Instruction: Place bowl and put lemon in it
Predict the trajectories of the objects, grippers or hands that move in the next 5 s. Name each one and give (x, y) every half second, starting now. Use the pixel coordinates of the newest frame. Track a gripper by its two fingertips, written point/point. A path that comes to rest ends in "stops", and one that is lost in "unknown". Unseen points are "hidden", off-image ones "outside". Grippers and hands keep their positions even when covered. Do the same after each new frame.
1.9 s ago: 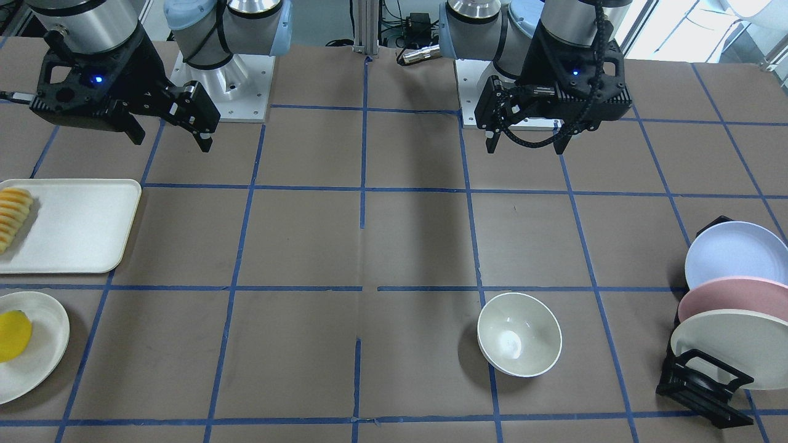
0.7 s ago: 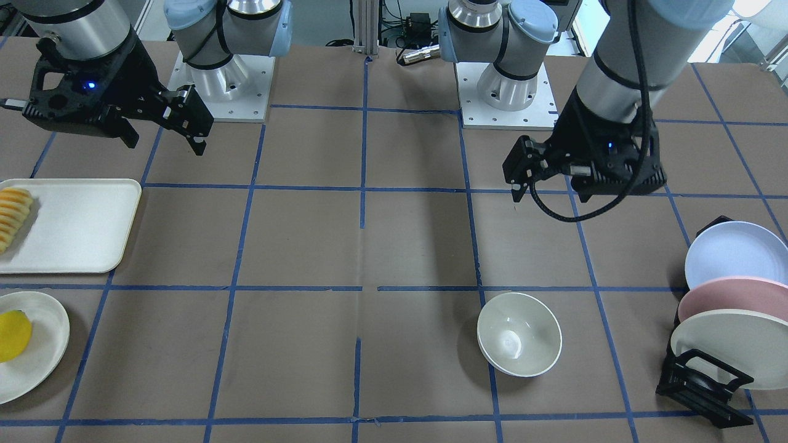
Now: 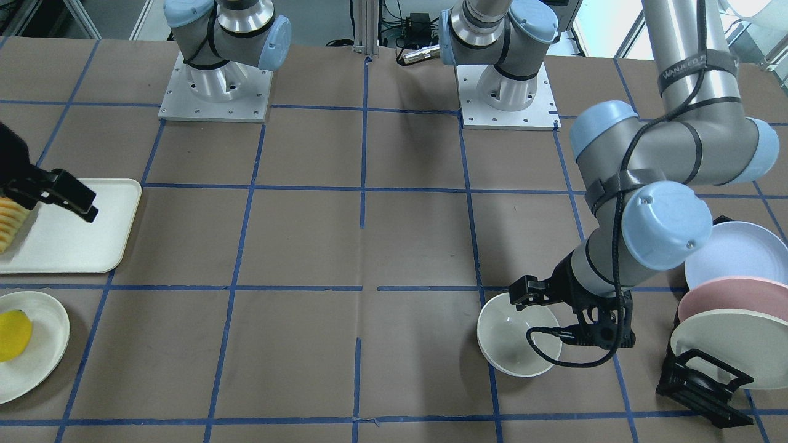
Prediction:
white bowl: (520, 335) (520, 335) (519, 333) (495, 312) (460, 296) (399, 279) (347, 266) (351, 271) stops
yellow lemon: (9, 336) (9, 336) (9, 336) (9, 336) (9, 336) (5, 335) (7, 329) (28, 306) (71, 285) (171, 270) (261, 255)
robot's left gripper: (570, 306)/(519, 304) (569, 320)/(526, 317) (552, 323)/(538, 321) (549, 322)/(549, 322) (501, 295)/(501, 295) (418, 269)/(418, 269) (388, 260)/(388, 260) (391, 268)/(391, 268) (395, 271)/(395, 271) (432, 252)/(393, 255) (527, 196)/(473, 193)
robot's right gripper: (95, 216)/(40, 204) (29, 272)/outside (13, 318)/outside (24, 328)/outside (30, 332)/outside (27, 332)/outside (16, 325)/outside (23, 297)/outside (88, 274)/(47, 271) (192, 262)/(152, 259) (286, 244)/(247, 241)

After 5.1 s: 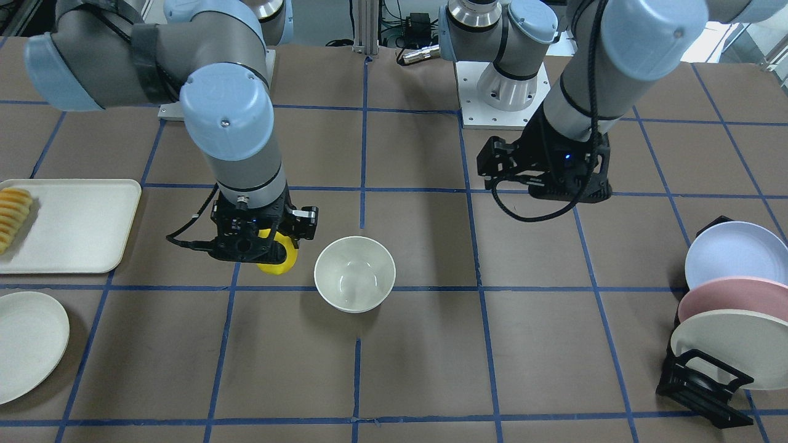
yellow lemon: (276, 252) (309, 259) (341, 266) (357, 271) stops
robot's left gripper: (543, 187)/(489, 183) (573, 178)/(522, 173) (572, 167)/(514, 165) (558, 160)/(500, 158) stops
robot's right gripper: (298, 242)/(260, 239) (354, 252)/(319, 249) (370, 262)/(338, 259) (376, 264)/(344, 262) (375, 265)/(344, 263) (374, 266)/(343, 264) (374, 267)/(343, 265) (375, 267)/(339, 264) (367, 257)/(319, 252) (303, 245)/(249, 233) (219, 209)/(163, 193)

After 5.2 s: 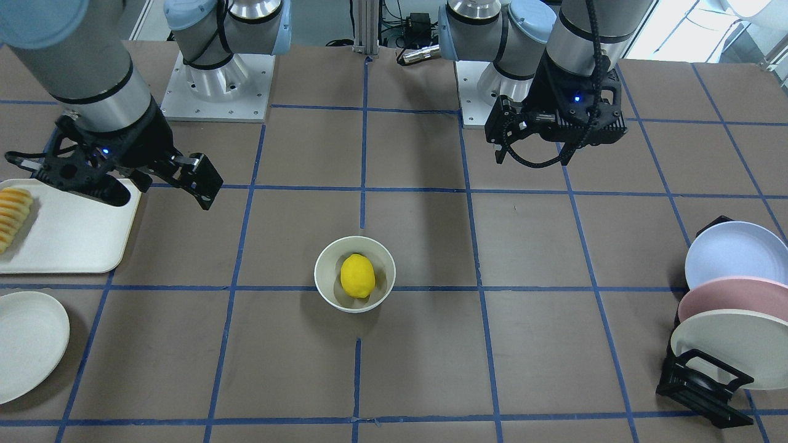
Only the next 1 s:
robot's right gripper: (194, 194)/(136, 177) (186, 169)/(126, 154) (192, 164)/(130, 153)

